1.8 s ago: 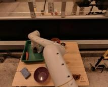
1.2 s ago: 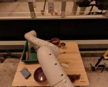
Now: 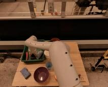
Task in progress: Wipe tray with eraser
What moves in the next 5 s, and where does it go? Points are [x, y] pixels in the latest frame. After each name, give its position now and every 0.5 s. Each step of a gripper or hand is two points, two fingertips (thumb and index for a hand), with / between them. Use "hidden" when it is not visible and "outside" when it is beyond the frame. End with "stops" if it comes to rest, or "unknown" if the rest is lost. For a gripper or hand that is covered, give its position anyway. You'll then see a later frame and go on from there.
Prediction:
black eraser: [33, 57] [35, 56] [35, 51] [33, 50] [32, 52] [32, 55] [33, 57] [35, 55] [36, 52] [34, 51] [31, 53]
robot gripper: [31, 57]/[35, 57] [33, 57]/[38, 57] [33, 52]/[38, 52] [31, 50]/[36, 51] [30, 53]/[35, 53] [29, 55]/[34, 56] [31, 57]/[36, 57] [33, 55]/[38, 56] [34, 53]/[38, 53] [31, 51]/[36, 52] [28, 53]/[33, 54]

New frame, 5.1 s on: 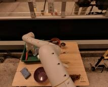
black eraser: [30, 53] [32, 56] stops
robot gripper: [28, 53]/[33, 54] [30, 57]/[35, 57] stops
human hand: outside outside outside outside outside outside outside outside [69, 2]/[67, 4] outside [60, 9]/[58, 10]

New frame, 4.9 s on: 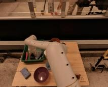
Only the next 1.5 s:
human hand: [60, 9]/[58, 10] [59, 10]/[57, 11] [58, 11]/[56, 12] [57, 13]/[56, 14]

